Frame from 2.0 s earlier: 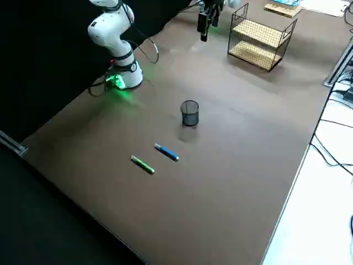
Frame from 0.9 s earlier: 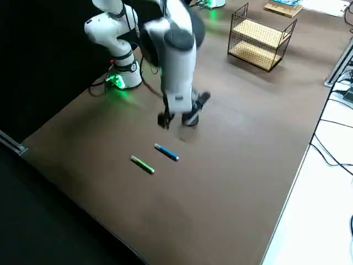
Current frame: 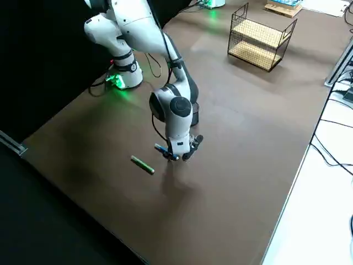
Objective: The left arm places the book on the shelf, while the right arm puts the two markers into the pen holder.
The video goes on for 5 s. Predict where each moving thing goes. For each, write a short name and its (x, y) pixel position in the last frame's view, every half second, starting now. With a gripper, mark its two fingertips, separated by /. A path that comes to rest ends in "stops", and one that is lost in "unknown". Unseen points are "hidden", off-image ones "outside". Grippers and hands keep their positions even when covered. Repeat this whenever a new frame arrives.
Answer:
blue marker: (167, 152) (167, 152) (170, 137) (176, 124) (184, 118) (193, 112) stops
book with blue cover: (286, 1) (286, 1) (286, 1) hidden hidden hidden hidden (277, 11) (275, 14) (271, 21) (268, 27)
left gripper: (168, 160)/(176, 151) (170, 158)/(173, 153) (174, 141)/(176, 138) (180, 126)/(183, 124) (186, 115)/(190, 116) (193, 105)/(196, 108) (186, 104)/(194, 107) (173, 108)/(187, 111) (163, 120)/(177, 123) (155, 141)/(165, 141) (148, 162)/(153, 159)
right gripper: outside outside outside outside outside outside outside (287, 4)/(288, 9) (286, 7)/(287, 12) (282, 13)/(284, 18) (279, 19)/(282, 24)

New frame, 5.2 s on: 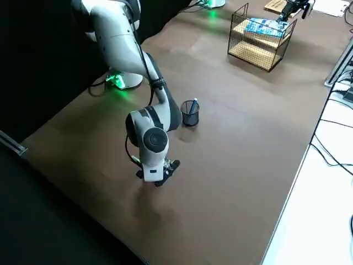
green marker: (142, 165) hidden hidden hidden hidden hidden (192, 110) hidden hidden (189, 115) (189, 115)
left gripper: (145, 171)/(148, 166) (157, 154)/(160, 150) (169, 137)/(172, 134) (180, 120)/(183, 119) (185, 114)/(188, 114) (190, 107)/(193, 109) (191, 103)/(196, 106) (186, 102)/(196, 105) (189, 100)/(201, 99) (201, 92)/(212, 82) (204, 63)/(215, 51)
right gripper: (278, 21)/(281, 26) (282, 18)/(284, 20) (285, 16)/(287, 15) (288, 13)/(290, 9) outside outside outside outside outside outside outside

